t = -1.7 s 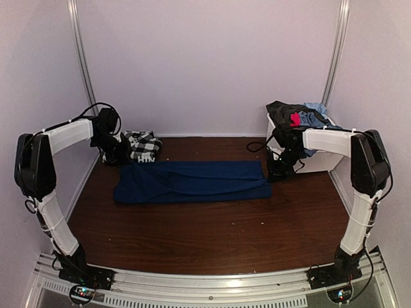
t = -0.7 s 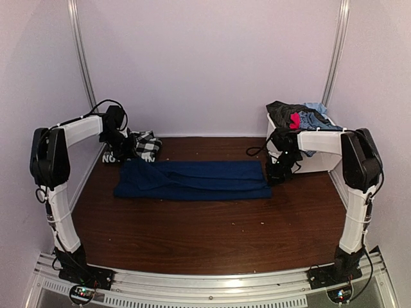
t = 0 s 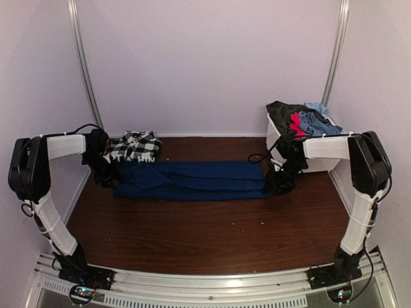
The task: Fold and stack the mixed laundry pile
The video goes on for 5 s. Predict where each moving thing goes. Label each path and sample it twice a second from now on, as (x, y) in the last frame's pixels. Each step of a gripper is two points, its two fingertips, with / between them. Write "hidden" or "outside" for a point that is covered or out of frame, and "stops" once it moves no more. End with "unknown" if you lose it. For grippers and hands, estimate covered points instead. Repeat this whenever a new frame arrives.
navy T-shirt with cartoon print: (191, 180) (191, 180) (191, 181) (191, 185) (191, 198) (191, 203) stops
robot's left gripper: (116, 187)/(124, 182) (117, 184)/(125, 180) (121, 187)/(124, 186) (115, 193)/(115, 193) (110, 214)/(110, 214) (105, 217)/(111, 215) (113, 203)/(120, 198) (114, 195)/(121, 189) (113, 209)/(119, 205) (129, 214)/(137, 210) (131, 219)/(138, 215)
robot's right gripper: (264, 192)/(274, 194) (259, 188)/(268, 189) (262, 189)/(265, 190) (269, 198)/(269, 198) (272, 216)/(273, 216) (269, 216)/(279, 216) (267, 201)/(279, 201) (260, 189)/(270, 189) (263, 201)/(272, 201) stops

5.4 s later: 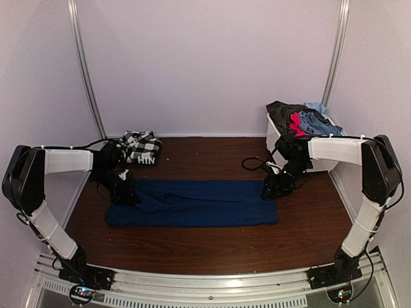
navy T-shirt with cartoon print: (191, 203) (191, 203) (191, 203) (191, 203) (191, 203) (191, 203) (191, 203) (191, 203) (191, 203) (209, 211) (227, 216)
robot's left gripper: (140, 203)/(140, 203) (156, 181)/(161, 179) (141, 166)/(148, 162) (138, 172)/(145, 168) (142, 175)/(148, 172) (144, 170)/(144, 170) (150, 193)/(150, 193) (141, 204)/(146, 206) (144, 201)/(151, 202) (149, 207)/(155, 207) (190, 166)/(197, 167)
robot's right gripper: (263, 199)/(272, 199) (262, 196)/(271, 196) (257, 184)/(266, 184) (210, 157)/(218, 158) (212, 174)/(220, 175) (217, 172)/(226, 173) (224, 173)/(232, 174) (227, 172)/(235, 173) (224, 176)/(231, 177) (246, 208)/(252, 208) (256, 225)/(264, 224)

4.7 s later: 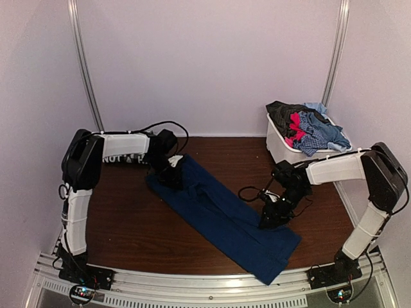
navy T-shirt with cartoon print: (225, 217) (230, 215) (225, 208) (203, 194) (202, 193) (202, 193) (202, 193) (202, 193) (202, 197) (203, 201) (204, 192)
robot's left gripper: (175, 189)/(180, 190) (181, 162)/(187, 162) (187, 183)/(192, 184) (177, 156)/(183, 154) (160, 174)/(166, 173) (150, 231)/(156, 230) (155, 245)/(161, 243) (166, 244)/(172, 243) (172, 246)/(172, 246) (165, 251)/(166, 251) (177, 217)/(178, 217)
robot's right gripper: (260, 229)/(267, 229) (250, 210)/(258, 209) (248, 222)/(254, 221) (208, 203)/(215, 203) (229, 210)/(237, 212) (233, 235)/(242, 237) (219, 242)/(226, 243) (221, 246)/(226, 247) (225, 249)/(225, 249) (228, 267)/(229, 267) (228, 224)/(228, 224)

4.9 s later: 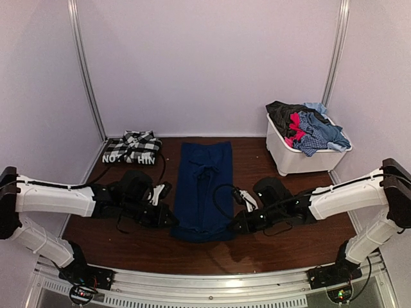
navy T-shirt with cartoon print: (204, 193) (204, 183) (205, 180) (205, 180) (205, 180) (205, 182) (205, 183) (205, 186) stops
robot's left gripper: (177, 223)/(177, 223) (179, 188)/(179, 188) (182, 180)/(182, 180) (170, 168)/(177, 166) (174, 197)/(179, 196) (163, 215)/(168, 215) (171, 217)/(176, 216) (176, 218)/(176, 218) (164, 215)/(164, 215) (174, 174)/(174, 174) (182, 189)/(182, 189)
robot's right gripper: (228, 229)/(228, 229) (227, 188)/(228, 188) (228, 185)/(228, 185) (231, 171)/(239, 171) (219, 198)/(224, 198) (231, 213)/(236, 214) (231, 218)/(237, 218) (233, 218)/(234, 218) (237, 217)/(238, 217) (229, 176)/(230, 176) (228, 190)/(228, 190)

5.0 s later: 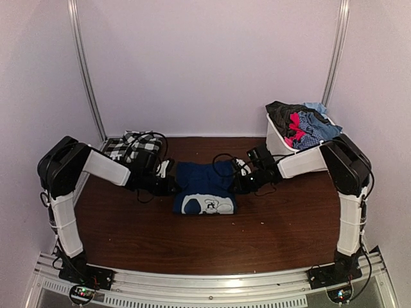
navy T-shirt with cartoon print: (205, 189) (200, 216) (201, 208) (204, 195) (207, 192) (205, 230) (205, 242) stops
robot's left gripper: (181, 191)/(181, 191) (165, 205)/(165, 205) (166, 196)/(166, 196) (173, 176)/(173, 176) (182, 187)/(182, 187) (175, 230)/(175, 230) (157, 198)/(171, 206) (187, 208)/(190, 227) (200, 225)/(199, 238) (202, 232)/(201, 235) (206, 217)/(206, 217)
robot's right gripper: (228, 192)/(228, 192) (231, 212)/(231, 212) (232, 207)/(233, 207) (235, 179)/(235, 179) (232, 191)/(232, 191) (235, 233)/(235, 233) (242, 208)/(251, 208) (216, 191)/(220, 192) (199, 206)/(201, 207) (200, 214)/(201, 214) (200, 214)/(201, 215)

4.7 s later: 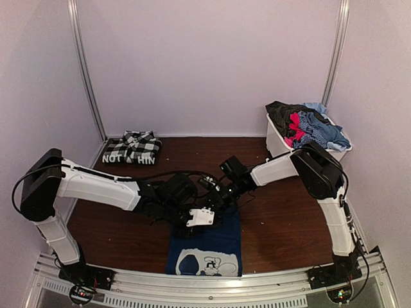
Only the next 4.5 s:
navy T-shirt with cartoon print: (205, 242) (205, 238) (205, 235) (205, 235) (205, 234) (205, 232) stops
robot's left gripper: (203, 232)/(203, 232) (203, 210)/(203, 211) (201, 210)/(201, 210) (201, 209)/(201, 209) (202, 209)/(202, 209) (202, 204)/(202, 204) (203, 194)/(203, 195) (187, 173)/(193, 186) (168, 189)/(175, 191) (172, 194)/(178, 194)
robot's right gripper: (200, 214)/(201, 215) (200, 214)/(201, 215) (201, 203)/(203, 203) (207, 206)/(208, 206) (208, 204)/(209, 204) (209, 213)/(209, 213) (208, 210)/(211, 210) (235, 176)/(240, 176) (230, 202)/(234, 202) (229, 210)/(233, 210)

